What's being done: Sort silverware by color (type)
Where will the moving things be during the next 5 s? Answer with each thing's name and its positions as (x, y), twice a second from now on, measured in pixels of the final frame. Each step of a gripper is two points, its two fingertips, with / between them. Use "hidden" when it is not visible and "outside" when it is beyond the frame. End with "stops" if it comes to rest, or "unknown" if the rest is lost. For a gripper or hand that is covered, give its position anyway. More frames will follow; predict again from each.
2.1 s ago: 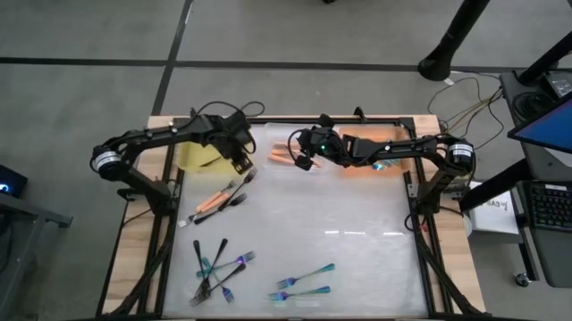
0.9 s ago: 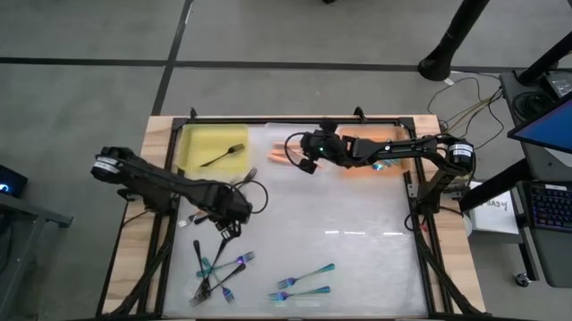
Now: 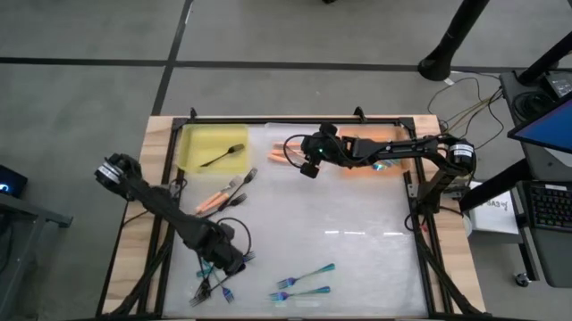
black fork: (212, 267) (212, 267) (212, 267) (212, 267) (210, 268) (206, 249) (206, 204) (209, 162) (214, 146) (218, 146) (219, 146)
robot's left gripper: (216, 260)/(221, 263) (216, 264)/(220, 267) (217, 259)/(221, 263) (216, 258)/(220, 261) (217, 256)/(218, 256) (225, 252)/(225, 252) (244, 192)/(245, 192) (237, 135)/(237, 135) (212, 136)/(212, 136) (217, 135)/(219, 137) (256, 162)/(258, 165)

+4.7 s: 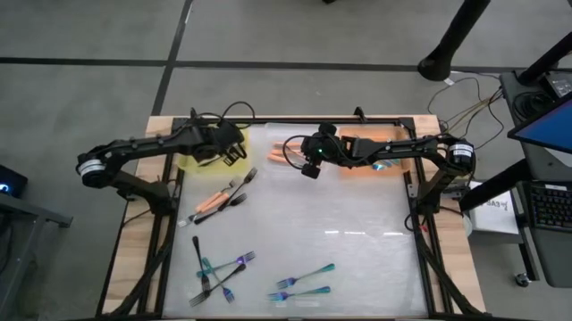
black fork: (222, 209) (222, 209) (222, 209) (222, 209) (222, 209) (222, 209) (222, 209) (223, 191) (224, 161) (222, 150) (224, 152)
robot's left gripper: (220, 137)/(224, 140) (258, 191)/(259, 194) (221, 216)/(224, 219) (212, 213)/(215, 217) (210, 210)/(213, 213) (214, 209)/(217, 212) (217, 210)/(219, 212) (232, 213)/(232, 213) (221, 153)/(221, 153) (212, 142)/(212, 142) (213, 144)/(215, 146)

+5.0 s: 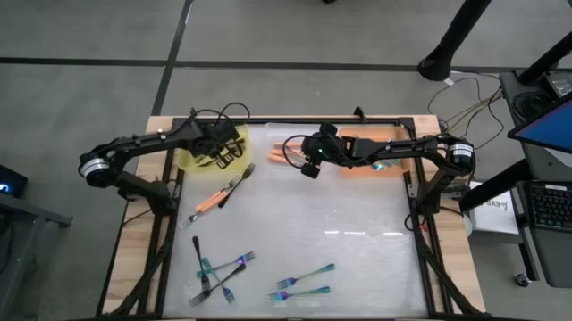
iridescent blue fork: (227, 264) (227, 264) (227, 264) (227, 264) (227, 264) (228, 263) (235, 252) (242, 214) (250, 182) (256, 176) (262, 170)
robot's left gripper: (213, 144)/(215, 146) (238, 146)/(241, 150) (242, 215)/(244, 221) (228, 258)/(230, 263) (228, 262)/(230, 268) (231, 260)/(232, 262) (242, 254)/(242, 254) (255, 202)/(255, 202) (257, 171)/(257, 171) (265, 165)/(265, 165) (266, 162)/(266, 162)
robot's right gripper: (303, 149)/(306, 143) (304, 149)/(307, 143) (305, 148)/(307, 142) (302, 154)/(304, 148) (302, 154)/(304, 148) (302, 153)/(304, 148) (302, 152)/(304, 146) (292, 161)/(293, 155) (282, 161)/(283, 155) (279, 161)/(280, 154) (276, 157)/(277, 150)

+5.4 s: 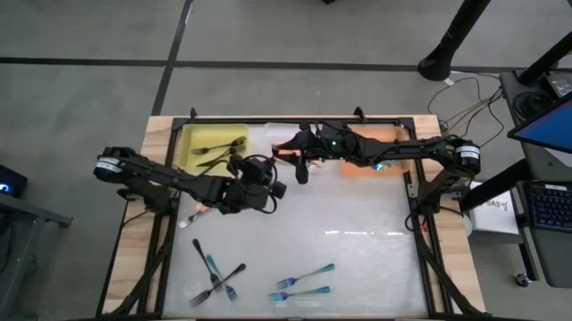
iridescent blue fork: (267, 166) (283, 159) (298, 153) (320, 146) (355, 142) (352, 149) stops
robot's left gripper: (274, 157)/(274, 157) (279, 160)/(279, 160) (280, 159)/(280, 160) (281, 161)/(287, 166) (281, 162)/(286, 166) (285, 169)/(290, 174) (282, 170)/(287, 175) (284, 184)/(288, 190) (282, 207)/(285, 213) (278, 231)/(279, 237) (260, 258)/(261, 265)
robot's right gripper: (275, 154)/(276, 148) (274, 152)/(275, 146) (275, 148)/(275, 148) (312, 120)/(312, 120) (350, 131)/(350, 131) (351, 140)/(351, 140) (362, 145)/(363, 142) (348, 169)/(349, 166) (341, 209)/(340, 207) (330, 259)/(328, 256) (309, 272)/(308, 269)

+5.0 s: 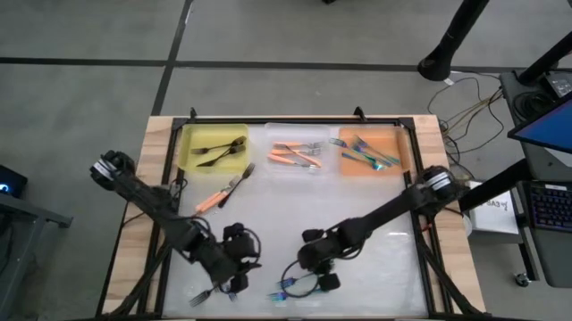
iridescent blue fork: (306, 276) (306, 276) (306, 276) (304, 276) (304, 276) (304, 276) (304, 276) (304, 278) (304, 267) (303, 234) (301, 202)
robot's left gripper: (260, 258)/(261, 265) (252, 269)/(252, 277) (252, 270)/(252, 277) (252, 270)/(252, 278) (252, 270)/(252, 278) (252, 269)/(252, 277) (252, 268)/(252, 276) (252, 268)/(252, 275) (252, 268)/(252, 275) (258, 247)/(260, 255) (256, 211)/(261, 217)
robot's right gripper: (309, 272)/(308, 269) (305, 281)/(304, 278) (303, 282)/(302, 279) (307, 282)/(303, 274) (306, 281)/(303, 274) (305, 279)/(302, 272) (307, 280)/(304, 273) (307, 284)/(304, 278) (306, 281)/(306, 281) (303, 248)/(303, 248) (304, 199)/(304, 199)

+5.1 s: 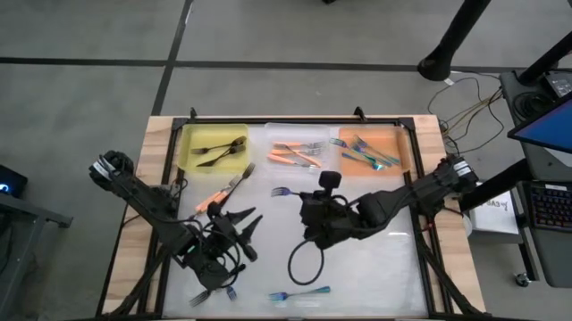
iridescent blue fork: (301, 195) (293, 188) (286, 181) (288, 168) (298, 150) (313, 130) (323, 124) (318, 130) (312, 136) (310, 134) (325, 125)
robot's left gripper: (256, 207)/(261, 213) (259, 193)/(268, 201) (252, 180)/(263, 187) (252, 174)/(263, 180) (271, 170)/(281, 178) (288, 150)/(295, 159) (287, 123)/(294, 131) (286, 121)/(292, 129) (291, 115)/(299, 122) (293, 116)/(299, 122) (296, 121)/(301, 126)
robot's right gripper: (303, 194)/(303, 194) (291, 186)/(291, 186) (287, 174)/(287, 174) (285, 175)/(285, 175) (299, 147)/(299, 147) (313, 126)/(313, 126) (323, 118)/(323, 118) (310, 127)/(310, 127) (306, 130)/(306, 130) (305, 129)/(305, 129) (320, 119)/(320, 119)

